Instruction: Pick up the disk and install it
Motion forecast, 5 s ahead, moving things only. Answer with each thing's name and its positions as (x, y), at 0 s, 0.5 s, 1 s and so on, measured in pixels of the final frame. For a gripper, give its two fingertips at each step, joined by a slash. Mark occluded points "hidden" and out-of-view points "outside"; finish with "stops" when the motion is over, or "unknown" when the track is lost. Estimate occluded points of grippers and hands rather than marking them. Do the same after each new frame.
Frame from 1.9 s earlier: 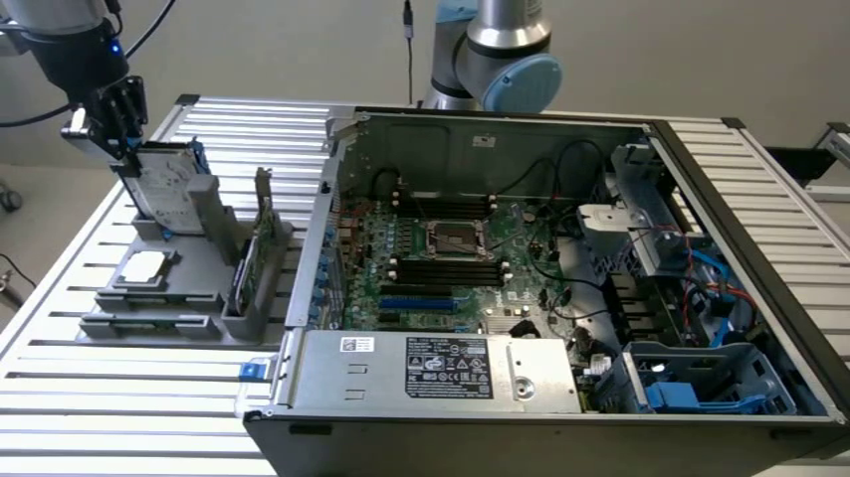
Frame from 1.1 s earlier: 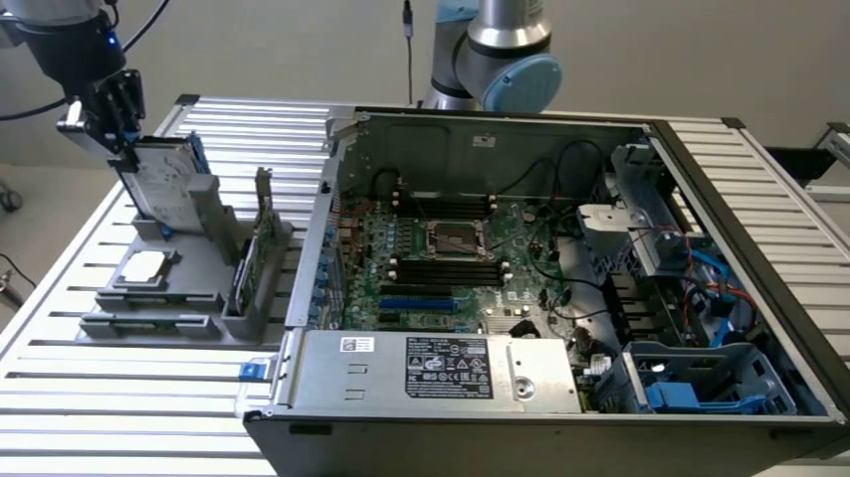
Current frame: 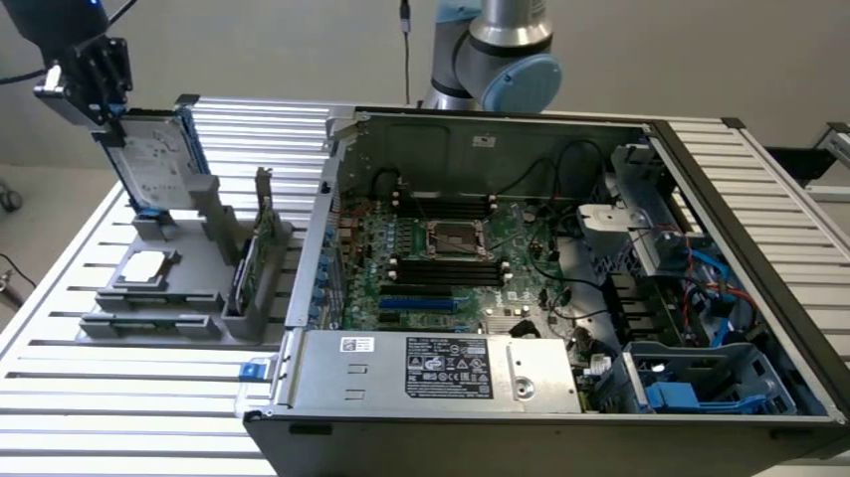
hard disk in blue caddy: (155, 160) (150, 146) (146, 132) (150, 118) (163, 105) (179, 92) (194, 78) (209, 64) (228, 53) (248, 43) (268, 34)
gripper: (127, 136)/(119, 148) (119, 123)/(111, 134) (113, 106)/(104, 117) (117, 91)/(108, 102) (129, 76)/(120, 87) (144, 63)/(136, 73) (160, 49)/(152, 59) (177, 32)/(169, 42) (193, 13)/(186, 23) outside/(204, 7) outside/(226, 1)

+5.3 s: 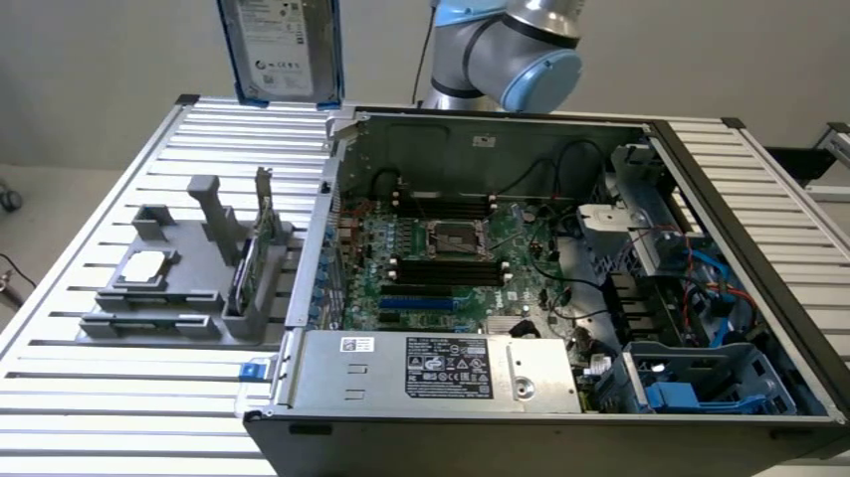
hard disk in blue caddy: (280, 28) (302, 24) (324, 23) (347, 23) (371, 23) (397, 24) (424, 26) (450, 29) (476, 33) (501, 37) (527, 42)
gripper: outside outside outside outside outside outside outside outside outside outside/(471, 3) outside/(497, 8)

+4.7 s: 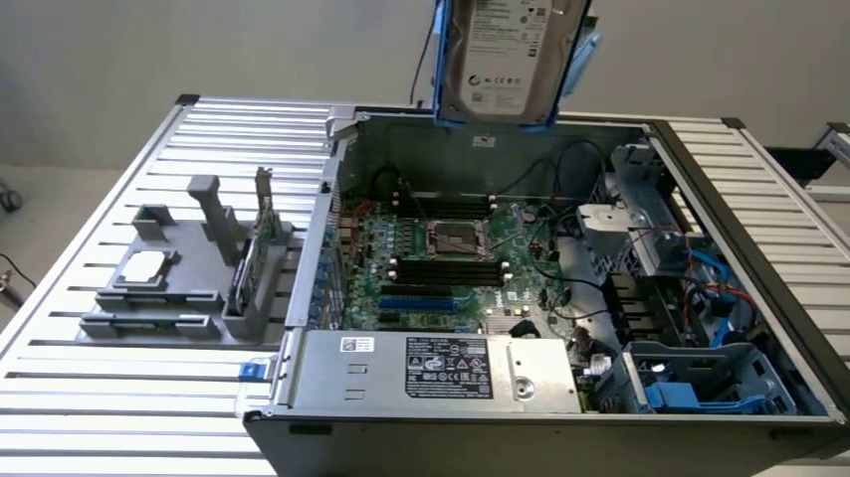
hard disk in blue caddy: (511, 38) (537, 44) (562, 49) (588, 55) (613, 62) (636, 72) (660, 82) (684, 92) (708, 102) (729, 112) (757, 126)
gripper: outside/(482, 5) outside/(508, 10) (527, 3)/(534, 16) (552, 8)/(561, 22) (574, 16)/(584, 31) (595, 25)/(606, 40) (617, 34)/(630, 51) (639, 45)/(653, 63) (662, 57)/(678, 76) (687, 68)/(705, 89) (716, 80)/(737, 102)

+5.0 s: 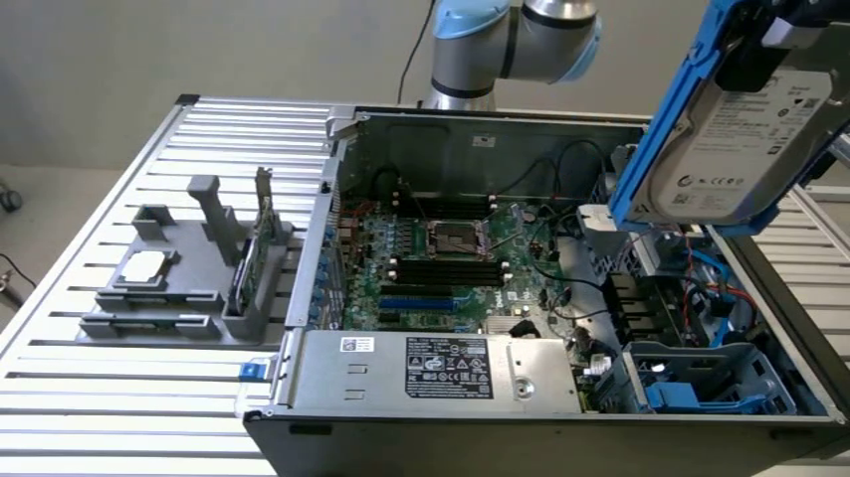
hard disk in blue caddy: (757, 126) (775, 146) (789, 168) (793, 192) (792, 213) (791, 226) (792, 237) (796, 248) (788, 264) (780, 279) (770, 290)
gripper: (716, 80)/(737, 102) (744, 96)/(767, 120) (758, 126)/(783, 153) (763, 155)/(788, 183) (762, 175)/(787, 204) (760, 188)/(783, 217) (763, 200)/(785, 229) (768, 211)/(789, 240) (766, 229)/(787, 258) (760, 242)/(779, 272) (751, 251)/(769, 281)

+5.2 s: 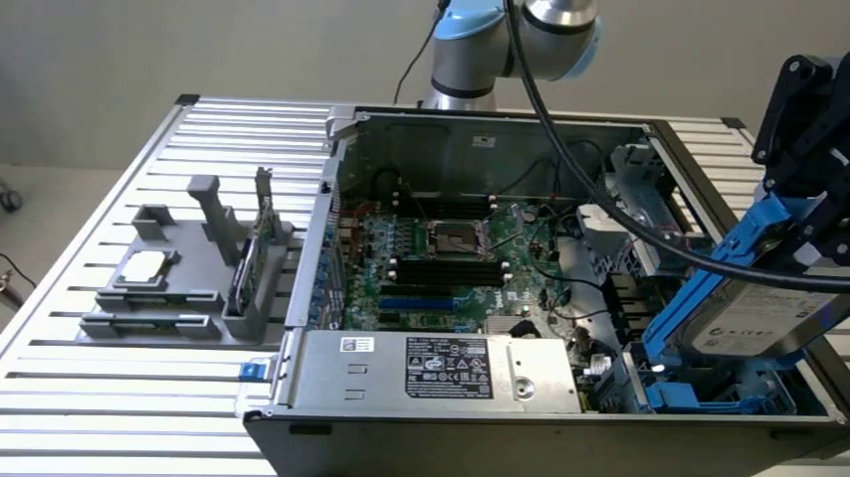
hard disk in blue caddy: (766, 294) (759, 303) (756, 306) (756, 307) (756, 307) (755, 308) (753, 310) (750, 313) (748, 315) (746, 318) (744, 321)
gripper: (747, 254)/(765, 284) (740, 262)/(757, 291) (737, 266)/(754, 295) (738, 266)/(755, 295) (738, 267)/(755, 296) (737, 267)/(755, 297) (735, 269)/(753, 299) (732, 273)/(749, 302) (730, 275)/(748, 304) (729, 277)/(746, 306) (726, 280)/(742, 309)

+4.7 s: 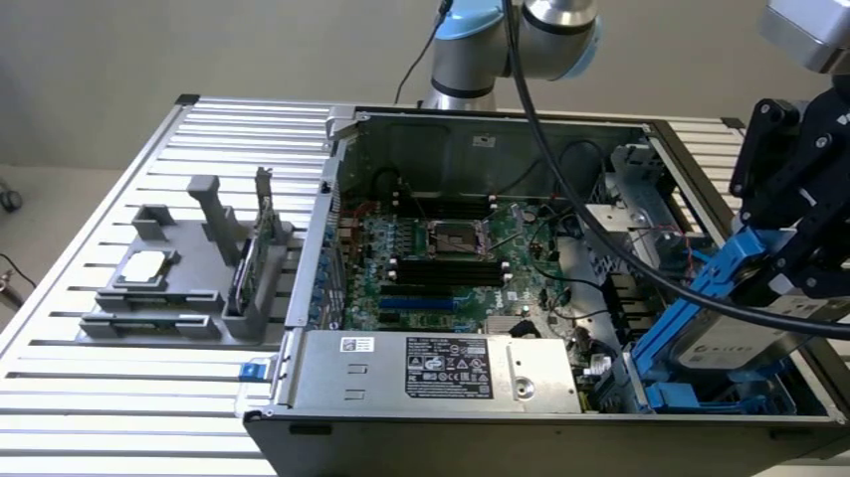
hard disk in blue caddy: (745, 319) (743, 322) (740, 324) (738, 326) (736, 327) (733, 329) (701, 368) (684, 393) (677, 403) stops
gripper: (728, 278)/(745, 307) (724, 282)/(741, 310) (722, 284)/(738, 313) (718, 285)/(734, 313) (714, 285)/(730, 313) (711, 287)/(727, 314) (709, 286)/(726, 318) (706, 284)/(726, 322) (708, 283)/(728, 320) (713, 283)/(733, 319) (724, 288)/(739, 313)

